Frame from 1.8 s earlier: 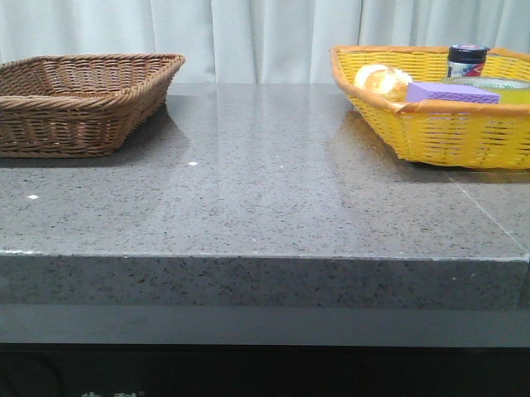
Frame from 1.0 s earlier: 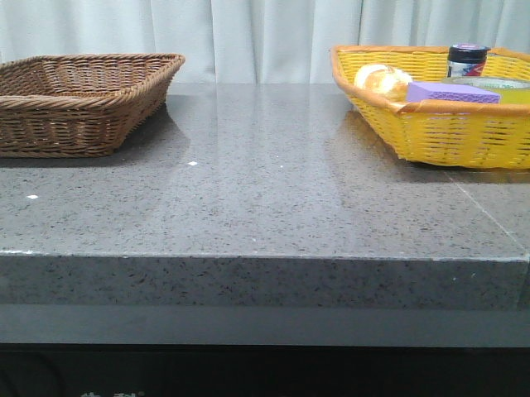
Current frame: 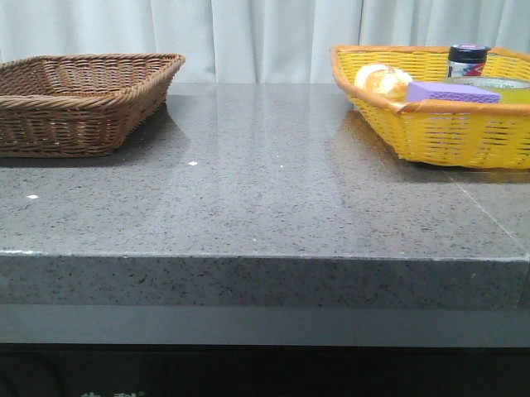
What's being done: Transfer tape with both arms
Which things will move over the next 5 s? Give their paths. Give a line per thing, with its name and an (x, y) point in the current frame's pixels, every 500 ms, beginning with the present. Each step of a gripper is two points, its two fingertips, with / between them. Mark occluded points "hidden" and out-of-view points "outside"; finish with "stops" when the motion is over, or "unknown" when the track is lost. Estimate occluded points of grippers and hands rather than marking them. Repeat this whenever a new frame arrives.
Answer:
yellow tape roll: (496, 104) (496, 104) (496, 104) (496, 104) (496, 104) (496, 104) (496, 99) (487, 68) (399, 92) (310, 116) (240, 139)
robot's right gripper: outside outside outside outside outside (513, 78)/outside (519, 108)/outside outside outside (269, 59)/(288, 56) (267, 122)/(287, 116)

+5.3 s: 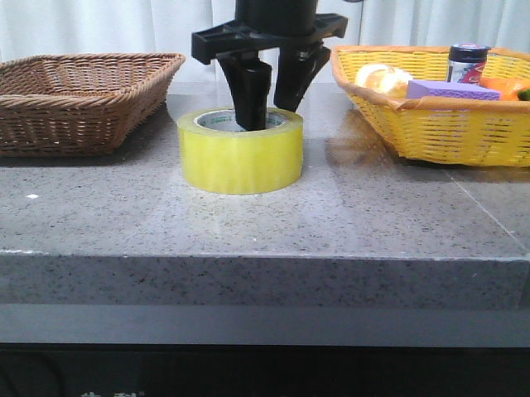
yellow tape roll: (240, 151) (240, 151) (240, 151) (240, 151) (240, 151) (239, 151) (237, 151) (241, 112) (178, 23) (69, 19) (33, 41)
robot's left gripper: outside outside outside outside (188, 12)/(228, 23) (248, 106)/(283, 125) (249, 156)/(268, 170) (261, 118)/(271, 124) (211, 4)/(221, 7) (66, 7)/(78, 10) (54, 56)/(66, 58)
robot's right gripper: (256, 119)/(290, 110) outside outside outside stops

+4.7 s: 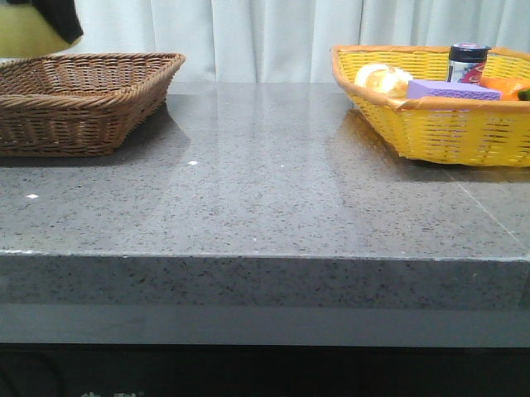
yellow tape roll: (26, 29) (38, 50) (44, 78) (45, 99) stops
robot's left gripper: (45, 28)/(57, 30) (58, 61)/(69, 64) (72, 89)/(83, 91) (63, 93)/(93, 97) (46, 40)/(79, 42) outside outside outside stops

